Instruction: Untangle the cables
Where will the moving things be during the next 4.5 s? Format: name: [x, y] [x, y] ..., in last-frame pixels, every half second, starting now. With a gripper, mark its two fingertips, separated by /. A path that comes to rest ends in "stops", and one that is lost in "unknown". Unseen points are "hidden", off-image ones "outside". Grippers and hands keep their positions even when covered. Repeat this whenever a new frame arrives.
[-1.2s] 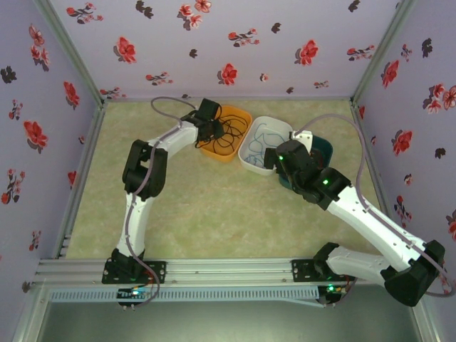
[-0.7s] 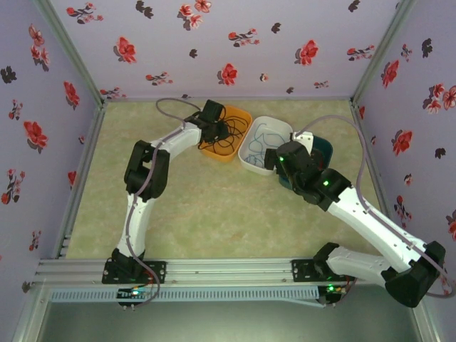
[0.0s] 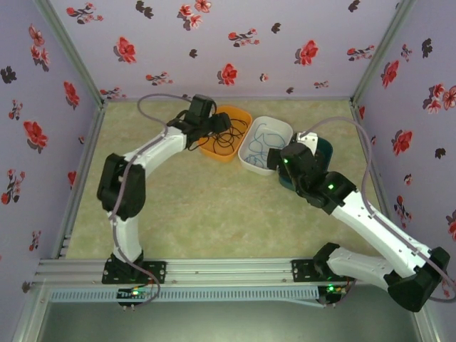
robot's left gripper: [215, 127]/[227, 122] [168, 140]/[192, 134] [112, 178]/[139, 168] [102, 185]/[129, 175] [111, 176]/[137, 169] [127, 164]/[151, 162] [126, 157]/[150, 156] stops
robot's right gripper: [277, 151]/[306, 156] [293, 155]/[322, 162] [315, 164]/[344, 176] [324, 166]/[351, 178] [318, 158]/[344, 167] [315, 152]/[341, 160] [312, 156]/[337, 163] [316, 154]/[340, 162] [306, 154]/[330, 159] [306, 154]/[330, 159]

